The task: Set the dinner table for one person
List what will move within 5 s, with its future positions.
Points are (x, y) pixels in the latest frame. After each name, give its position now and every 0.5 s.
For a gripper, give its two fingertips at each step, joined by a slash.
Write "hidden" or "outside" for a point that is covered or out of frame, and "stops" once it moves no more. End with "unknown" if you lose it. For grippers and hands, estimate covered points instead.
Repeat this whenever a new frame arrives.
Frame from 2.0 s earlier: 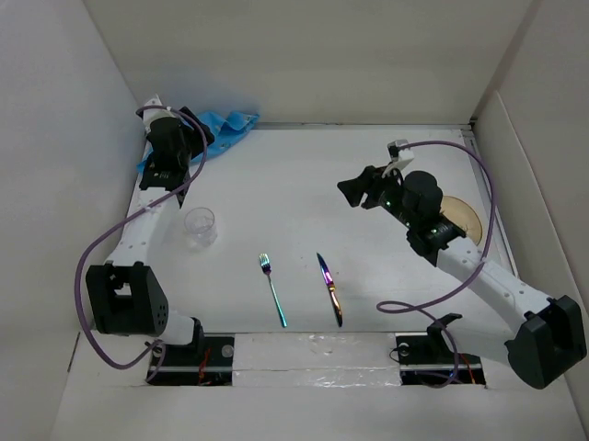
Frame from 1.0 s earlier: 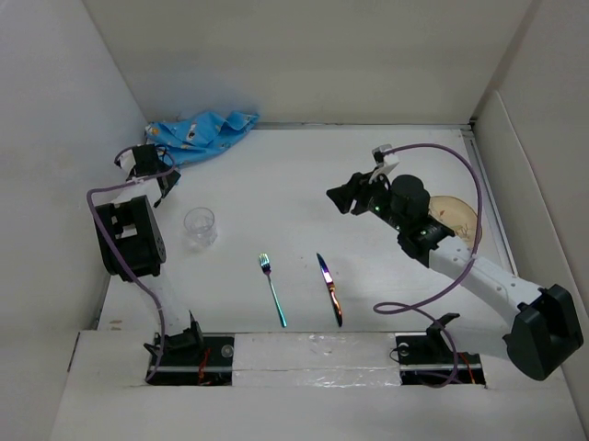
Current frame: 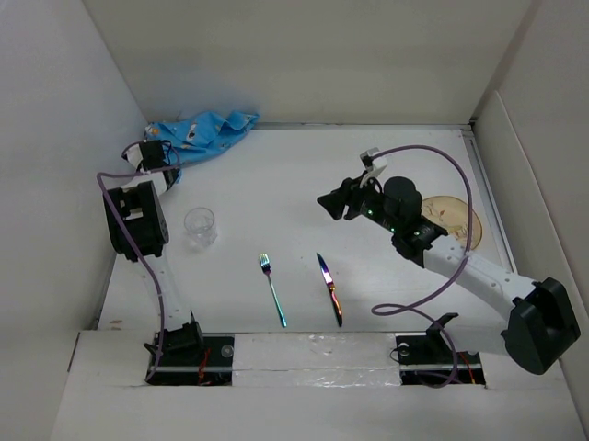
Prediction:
blue patterned placemat: (196, 140) (217, 116) (248, 145) (286, 155) (294, 100) (249, 188) (253, 185) (257, 182) (267, 175) (326, 125) (308, 202)
robot's left gripper: (171, 179)/(172, 177) (209, 88)/(210, 86) (225, 32)/(227, 31) (312, 51)/(313, 51) (206, 23)/(207, 23) (245, 95)/(246, 94) (236, 85)/(237, 84) (238, 91)/(238, 90) (235, 91)/(236, 90) (187, 74)/(188, 75) (210, 131)/(211, 129)
robot's right gripper: (317, 198)/(329, 193) (319, 196)/(330, 192) (326, 173)/(345, 169) (324, 182)/(343, 180) (366, 153)/(392, 157) (324, 185)/(345, 188) (329, 220)/(344, 223) (318, 232)/(326, 234) (339, 191)/(339, 191) (455, 143)/(455, 143) (417, 127)/(417, 127)

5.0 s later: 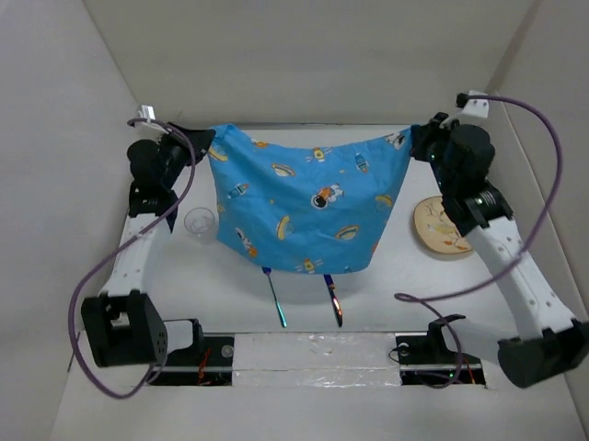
robot's left gripper: (210, 131)/(212, 129) (229, 139)/(234, 133) (240, 140)/(246, 137) (264, 210)/(279, 208) (262, 221)/(276, 219) (262, 232)/(276, 230) (260, 239)/(274, 237) (271, 208)/(290, 206) (252, 228)/(262, 231) (224, 238)/(238, 243) (217, 238)/(232, 243)
robot's right gripper: (417, 127)/(417, 127) (386, 133)/(391, 134) (382, 152)/(382, 152) (345, 216)/(345, 216) (336, 236)/(336, 236) (341, 250)/(341, 250) (347, 243)/(347, 243) (361, 201)/(378, 203) (464, 212)/(482, 235) (472, 244)/(483, 268) (462, 238)/(469, 256)

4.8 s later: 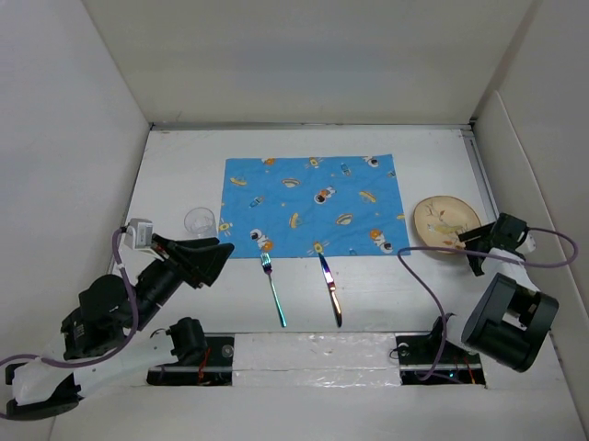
beige decorated plate: (447, 225) (447, 225) (448, 224) (445, 219) (435, 215) (366, 195) (314, 189) (303, 198) (305, 201) stops
robot's left gripper: (218, 238)/(232, 243) (208, 237)/(222, 240) (208, 237)/(222, 240) (206, 238)/(220, 241) (207, 238)/(221, 241) (212, 237)/(227, 238) (199, 236)/(215, 234) stops
robot's right gripper: (463, 241)/(472, 262) (472, 240)/(475, 248) (462, 238)/(467, 253) (452, 236)/(455, 250) (448, 242)/(448, 242) (460, 198)/(460, 198) (334, 206)/(334, 206) (326, 199)/(326, 199) (331, 207)/(331, 207) (327, 204)/(331, 207) (333, 198)/(345, 204)

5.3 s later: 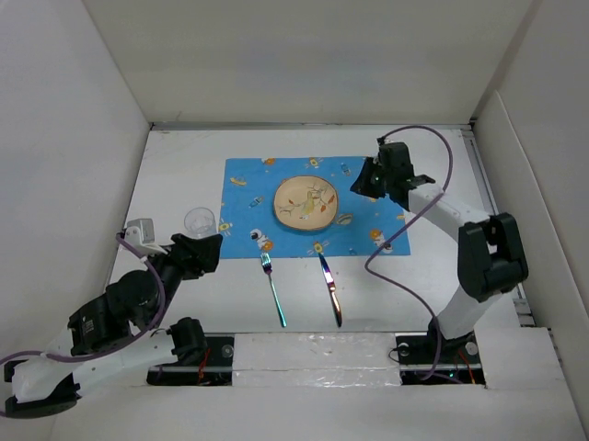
clear drinking glass: (201, 227) (201, 227) (201, 227) (202, 227) (231, 214) (335, 136) (374, 160) (379, 160) stops
robot's left gripper: (194, 239)/(219, 234) (172, 242)/(189, 235) (174, 238)/(194, 232) (177, 237)/(190, 233) (183, 236)/(185, 235) (205, 234)/(211, 232) (209, 234)/(220, 232) (207, 234)/(219, 232) (205, 234)/(223, 232) (213, 234)/(215, 233) (208, 234)/(217, 233)
robot's right gripper: (350, 189)/(352, 189) (232, 208)/(241, 203) (212, 217)/(226, 210) (209, 217)/(215, 215) (222, 208)/(222, 208) (371, 129)/(371, 129) (392, 159)/(392, 159) (397, 155)/(397, 155) (390, 149)/(405, 154) (328, 216)/(328, 216) (329, 296)/(346, 291)

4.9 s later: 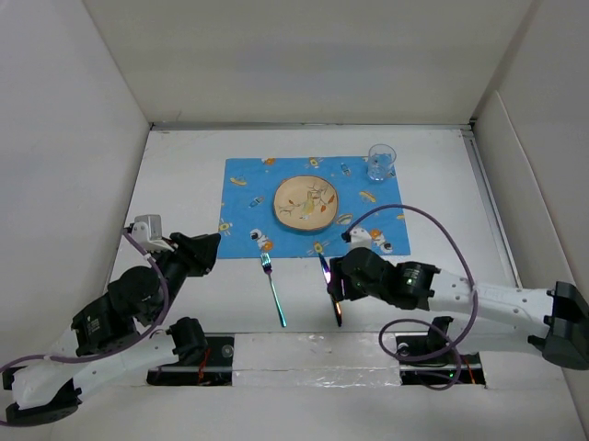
iridescent knife: (330, 289) (330, 289) (325, 289) (327, 302) (343, 247) (357, 201) stops
robot's left gripper: (208, 234)/(218, 233) (208, 234)/(218, 234) (208, 234)/(218, 233) (208, 234)/(218, 233) (208, 234)/(218, 233) (208, 234)/(218, 234) (208, 234)/(218, 234) (208, 234)/(219, 233) (267, 228)/(269, 228) (270, 276)/(282, 273) (272, 297)/(283, 294)
robot's right gripper: (329, 288)/(346, 283) (330, 304)/(344, 300) (322, 297)/(329, 295) (329, 308)/(332, 307) (348, 243)/(351, 243) (361, 212)/(364, 212) (357, 207)/(360, 207) (351, 200)/(363, 201) (375, 198)/(375, 198) (370, 214)/(377, 214) (366, 218)/(373, 217)

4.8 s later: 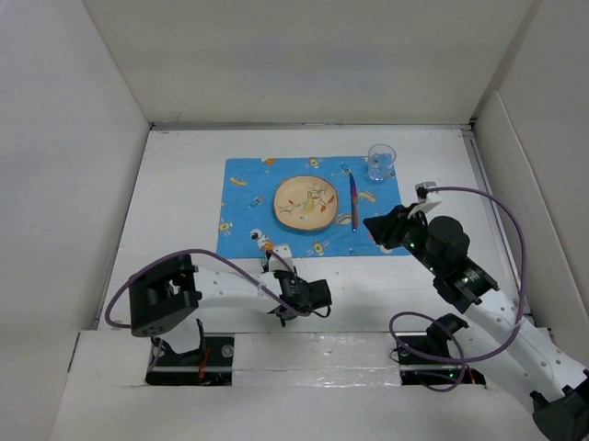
iridescent fork: (273, 289) (273, 289) (272, 289) (263, 242) (255, 200) (260, 198) stops
robot's left gripper: (275, 295)/(287, 293) (265, 293)/(276, 289) (270, 283)/(273, 282) (250, 211)/(253, 211) (251, 191)/(254, 192) (258, 191)/(261, 191) (261, 196)/(264, 197) (260, 196)/(265, 196) (242, 185)/(273, 187) (194, 153)/(234, 140) (162, 205)/(197, 191)
robot's right gripper: (364, 219)/(370, 218) (365, 219)/(371, 218) (362, 219)/(368, 218) (362, 221)/(368, 221) (364, 220)/(369, 220) (359, 223)/(365, 223) (359, 223)/(365, 223) (358, 224)/(364, 223) (359, 224)/(364, 223) (355, 219)/(365, 218) (446, 198)/(460, 200)

